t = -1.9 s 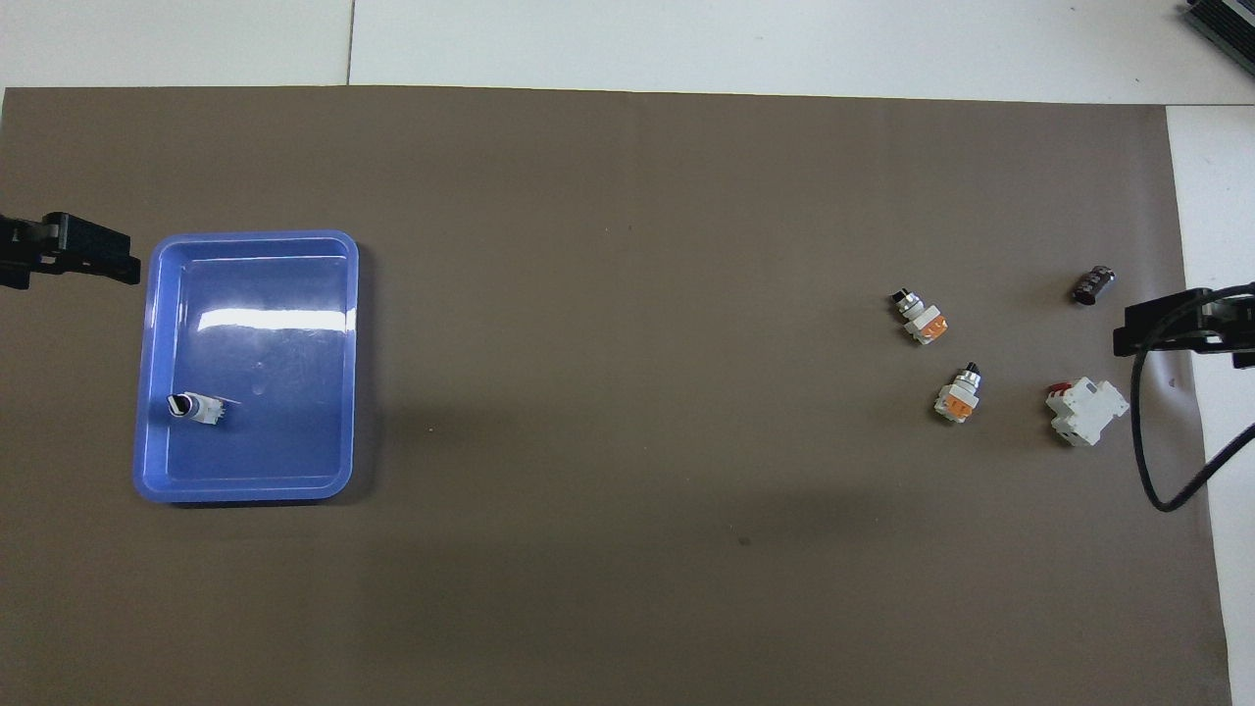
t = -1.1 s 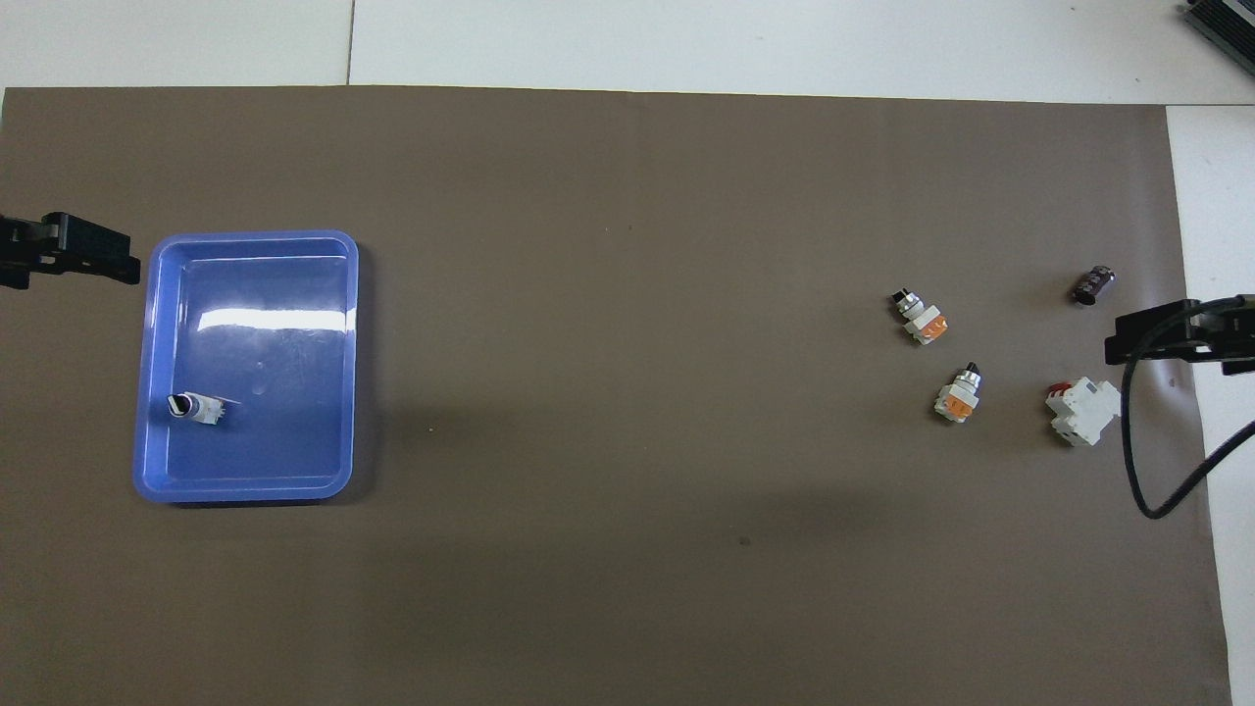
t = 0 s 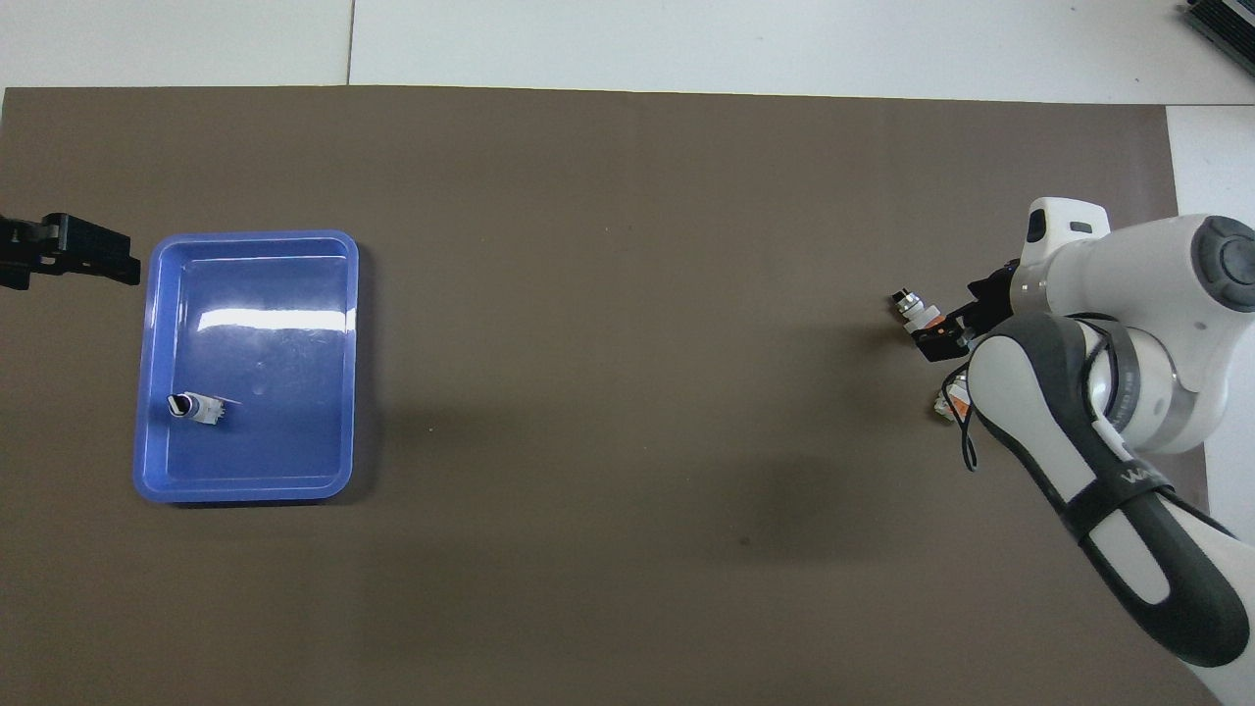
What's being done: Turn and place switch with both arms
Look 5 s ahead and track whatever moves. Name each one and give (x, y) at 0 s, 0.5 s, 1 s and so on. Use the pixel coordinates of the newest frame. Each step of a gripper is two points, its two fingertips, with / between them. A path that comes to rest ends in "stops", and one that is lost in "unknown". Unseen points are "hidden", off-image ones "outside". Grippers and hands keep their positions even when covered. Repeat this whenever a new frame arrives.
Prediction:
white and orange rotary switch: (920, 318) (920, 318) (920, 318) (894, 312) (829, 288) (686, 287) (560, 303) (492, 318) (482, 330) (476, 342) (473, 343)
robot's left gripper: (129, 273)/(24, 278) (128, 273)/(22, 278) (116, 273)/(10, 279) (121, 276)/(15, 281) (122, 288)/(16, 294) (160, 300)/(77, 321) (244, 250)/(187, 304) (287, 220)/(257, 287) (357, 260)/(333, 316) (418, 298)/(392, 356) (426, 318)/(403, 370)
robot's right gripper: (969, 292)/(917, 337) (950, 290)/(904, 335) (939, 299)/(900, 338) (899, 303)/(887, 328) (830, 279)/(822, 310) (679, 273)/(673, 310) (544, 278)/(533, 317) (486, 288)/(471, 333) (487, 299)/(477, 344) (478, 314)/(467, 358) (477, 315)/(467, 359)

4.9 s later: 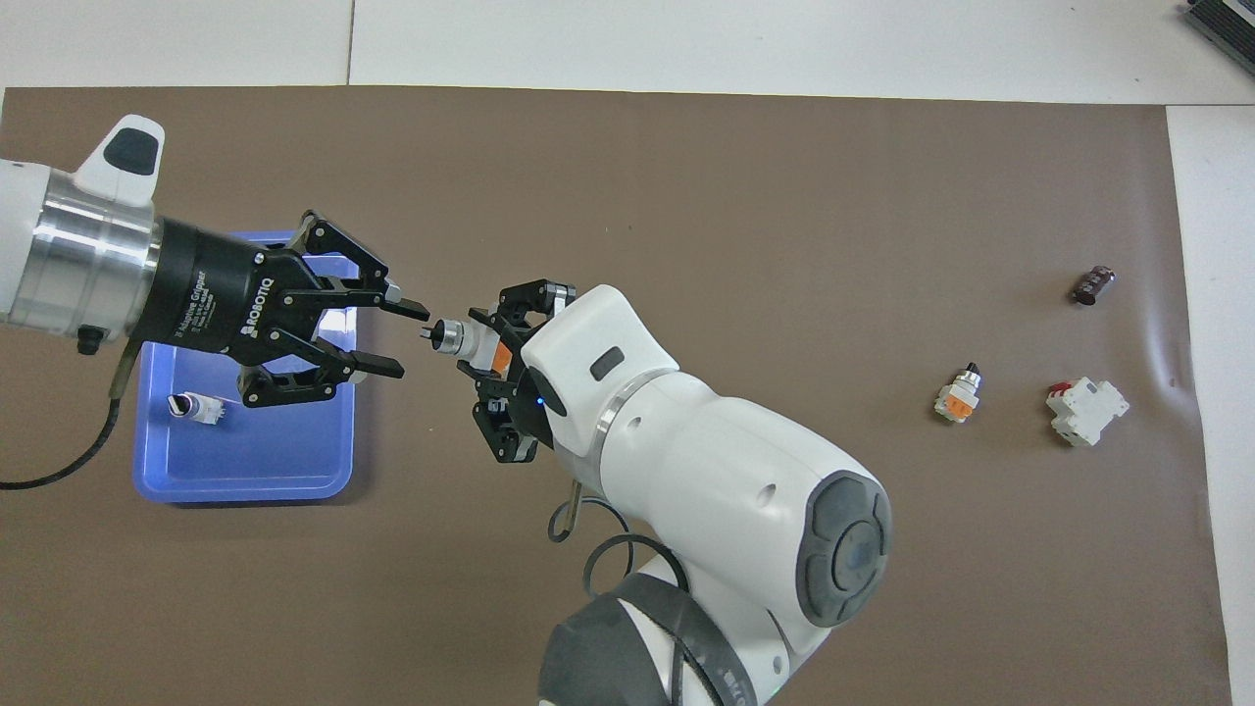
white and orange rotary switch: (473, 343) (476, 342) (479, 342) (480, 343) (480, 343) (480, 343) (480, 343) (470, 356) (462, 368) (461, 370) (447, 372)
robot's left gripper: (422, 313)/(398, 366) (444, 321)/(425, 364) (448, 325)/(442, 340) (447, 328)/(443, 339) (447, 331)/(443, 341) (446, 337)/(440, 344) (446, 340)/(440, 342) (445, 344)/(439, 344) (427, 372)/(422, 368) (427, 375)/(422, 370) (423, 394)/(417, 390)
robot's right gripper: (477, 315)/(467, 359) (478, 314)/(468, 358) (484, 313)/(473, 357) (484, 313)/(474, 357) (484, 315)/(474, 359) (483, 317)/(473, 360) (485, 316)/(474, 360) (485, 318)/(474, 362) (469, 342)/(460, 385) (469, 344)/(461, 387) (496, 287)/(470, 384)

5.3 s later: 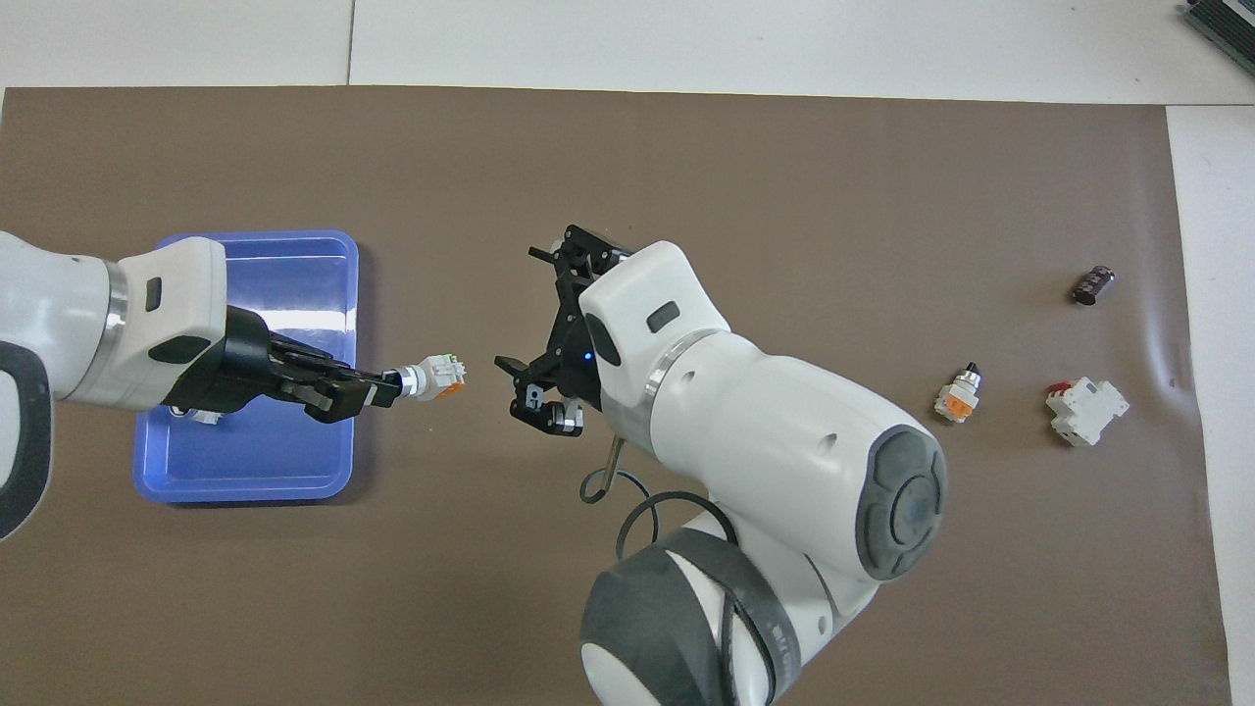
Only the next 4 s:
white and orange rotary switch: (429, 377) (322, 375) (229, 383) (240, 371) (258, 375) stops
robot's left gripper: (391, 393)/(385, 389) (282, 385)/(275, 382) (186, 402)/(178, 400) (212, 380)/(204, 379) (234, 381)/(226, 381) (242, 377)/(218, 378) (218, 307)/(136, 315) (182, 284)/(87, 288) (182, 281)/(70, 285)
robot's right gripper: (536, 255)/(504, 355) (709, 181)/(661, 268) (870, 155)/(805, 222) (983, 198)/(897, 236) (1196, 279)/(1088, 282) outside/(1146, 307) (1246, 321)/(1134, 311) (1242, 325)/(1130, 315) (1238, 348)/(1127, 338)

